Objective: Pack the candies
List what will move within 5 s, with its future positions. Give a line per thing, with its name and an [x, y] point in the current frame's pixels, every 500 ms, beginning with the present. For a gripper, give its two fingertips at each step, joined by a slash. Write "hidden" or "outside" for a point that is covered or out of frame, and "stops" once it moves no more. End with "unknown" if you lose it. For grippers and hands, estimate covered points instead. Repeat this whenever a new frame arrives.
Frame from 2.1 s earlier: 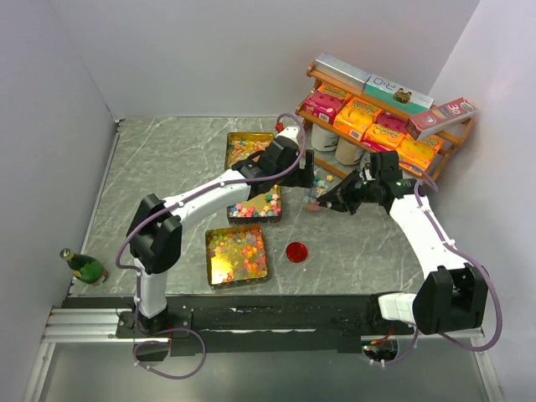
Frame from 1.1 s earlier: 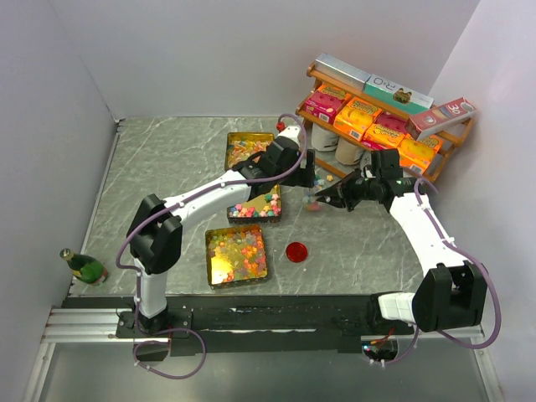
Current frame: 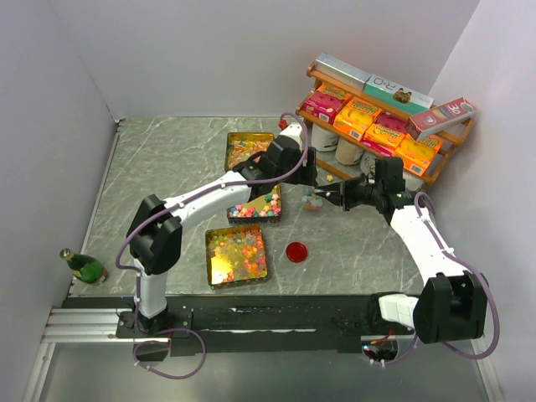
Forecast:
gold tin of lollipops: [250, 152] [250, 152] [250, 152] [250, 152] [251, 152] [252, 154] [252, 162] [255, 173] stops
gold tin of pastel star candies: [254, 198] [254, 198] [254, 198] [254, 198] [254, 198] [254, 201] [254, 209] [255, 219] stops
gold tin of translucent gummy candies: [236, 256] [236, 256] [236, 256] [236, 256] [236, 256] [236, 258] [235, 263] [233, 273] stops
metal scoop: [316, 186] [317, 181] [321, 172] [324, 153] [317, 155] [312, 156] [310, 158] [305, 161] [298, 158] [268, 160] [263, 175]
robot's left gripper: [293, 171]/[316, 175] [291, 176]/[310, 180] [285, 179]/[306, 183] [230, 166]/[255, 162] [218, 163]/[233, 158] [228, 173]/[228, 173] [227, 181]/[228, 181] [227, 190]/[229, 190] [217, 165]/[238, 162] [230, 143]/[250, 140] [250, 179]/[251, 179]
robot's right gripper: [317, 188]/[317, 191] [319, 181]/[319, 184] [320, 179]/[320, 182] [319, 173]/[320, 174] [314, 179]/[316, 179] [314, 177]/[316, 178] [312, 178]/[314, 178] [307, 183]/[309, 183] [306, 176]/[307, 176] [286, 174]/[287, 173] [282, 189]/[283, 187]

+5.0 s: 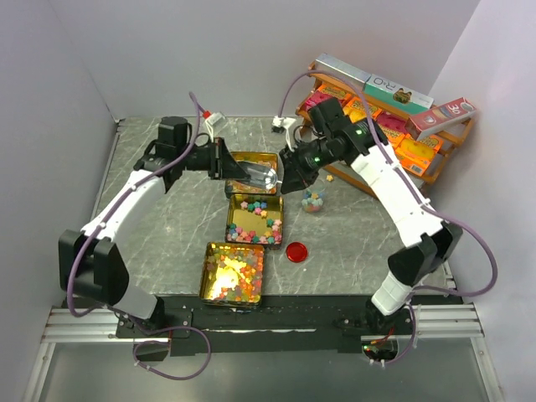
metal scoop: [263, 177] [266, 160] [265, 141] [264, 141] [264, 147] [266, 151] [271, 156] [269, 158] [268, 168] [262, 174] [254, 175]
robot's left gripper: [250, 178]/[250, 178] [254, 166]/[255, 165] [257, 148]/[257, 147] [258, 148]/[258, 147] [250, 167]/[254, 150] [214, 178]/[226, 166] [219, 186]/[229, 179] [223, 185]/[230, 180] stops
robot's right gripper: [282, 190]/[283, 188] [296, 150]/[318, 148] [280, 129]/[297, 135] [275, 120]/[277, 121] [271, 131]/[273, 132] [270, 136]/[272, 136] [270, 143]/[273, 142] [270, 148]/[272, 147] [269, 154]/[271, 154] [263, 161]/[266, 161] [253, 161]/[256, 162]

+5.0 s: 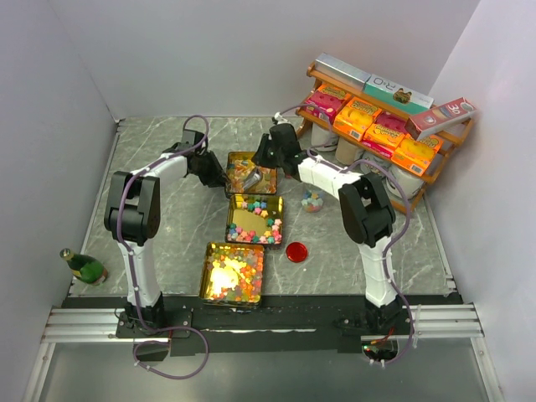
metal scoop: [254, 175] [252, 176] [263, 172] [268, 140] [259, 142] [259, 147] [254, 146] [251, 150] [248, 151] [256, 156] [251, 159]
robot's left gripper: [227, 185]/[230, 182] [227, 185]/[230, 182] [220, 185]/[236, 173] [229, 152]/[244, 142] [264, 142]/[265, 142] [260, 146]/[260, 146] [252, 145]/[253, 145] [250, 148]/[250, 148] [248, 149]/[249, 149] [236, 150]/[253, 149] [219, 159]/[238, 153]
robot's right gripper: [253, 161]/[256, 162] [251, 162]/[254, 162] [257, 154]/[260, 154] [266, 114]/[268, 114] [258, 112]/[259, 112] [261, 127]/[266, 128] [260, 130]/[263, 130] [254, 134]/[259, 135] [251, 137]/[254, 137] [260, 149]/[260, 149] [264, 148]/[264, 148]

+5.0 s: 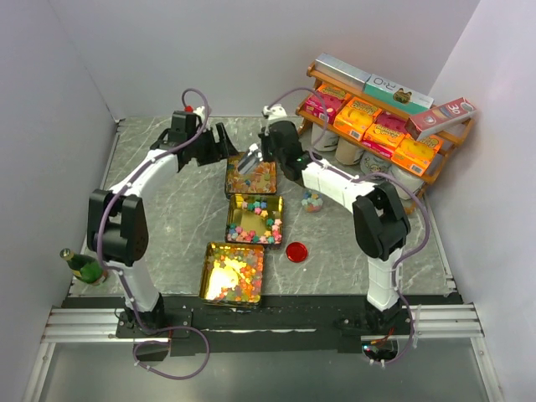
metal scoop: [250, 159] [251, 159] hidden hidden hidden hidden [248, 178] [248, 178] [248, 177] [248, 173] [248, 168]
robot's left gripper: [219, 160]/[238, 154] [219, 185]/[230, 181] [223, 185]/[228, 183] [225, 185]/[228, 184] [226, 185]/[228, 184] [228, 187]/[231, 185] [228, 187]/[231, 185] [228, 187]/[230, 186] [225, 186]/[233, 181] [219, 183]/[235, 174] [212, 175]/[232, 165]
robot's right gripper: [264, 147]/[264, 147] [270, 146]/[270, 146] [278, 146]/[278, 146] [273, 150]/[273, 150] [267, 161]/[267, 161] [255, 170]/[255, 170] [260, 176]/[260, 176] [259, 179]/[259, 179] [258, 180]/[258, 180] [260, 176]/[260, 176] [264, 162]/[264, 162]

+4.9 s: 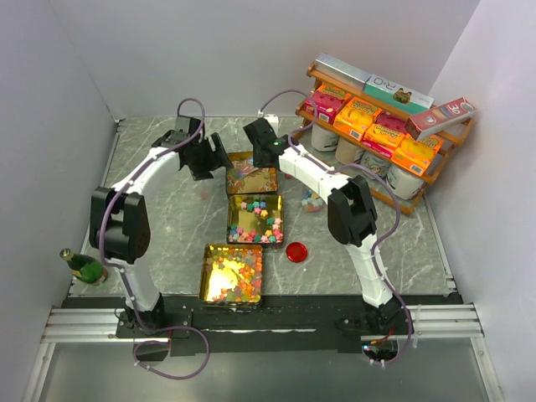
metal scoop: [247, 168] [255, 164] [291, 156] [308, 168] [322, 174] [326, 173] [324, 175] [319, 181] [318, 182] [330, 185] [336, 237]
robot's left gripper: [213, 176]/[232, 166] [208, 175]/[227, 164] [202, 184]/[224, 173] [202, 187]/[224, 176] [202, 188]/[224, 177] [202, 188]/[224, 177] [202, 188]/[224, 177] [202, 188]/[224, 177] [202, 188]/[224, 177] [197, 180]/[220, 169] [189, 183]/[212, 173]
robot's right gripper: [264, 162]/[264, 162] [272, 155]/[272, 155] [306, 149]/[306, 149] [329, 167]/[329, 167] [346, 171]/[346, 171] [352, 164]/[352, 164] [355, 161]/[355, 161] [352, 157]/[352, 157] [351, 156]/[351, 156] [355, 176]/[355, 176] [355, 242]/[355, 242]

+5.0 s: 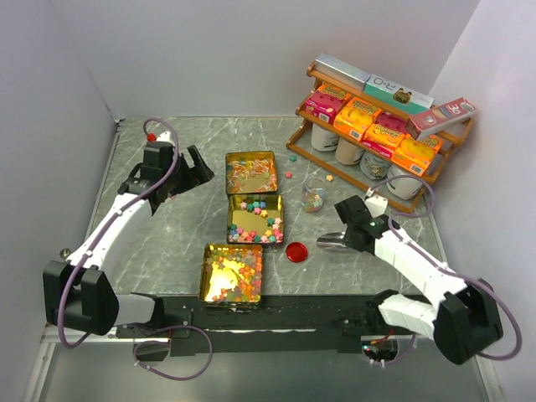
red jar lid: [296, 252] [296, 252] [296, 252] [296, 252] [296, 252] [296, 252] [297, 217] [298, 187] [289, 191] [281, 195] [276, 197]
robot's left gripper: [189, 184]/[212, 174] [189, 188]/[211, 175] [188, 189]/[210, 176] [186, 183]/[208, 170] [187, 185]/[209, 172] [188, 186]/[210, 173] [194, 184]/[216, 173] [257, 171]/[270, 181] [267, 173]/[270, 196] [271, 173]/[267, 200] [278, 186]/[271, 207]
robot's right gripper: [356, 242]/[356, 242] [353, 243]/[356, 244] [347, 236]/[361, 242] [305, 240]/[320, 238] [283, 255]/[289, 252] [286, 255]/[286, 255] [293, 228]/[293, 228] [290, 186]/[290, 186] [286, 190]/[286, 190] [281, 194]/[281, 194] [273, 194]/[273, 194]

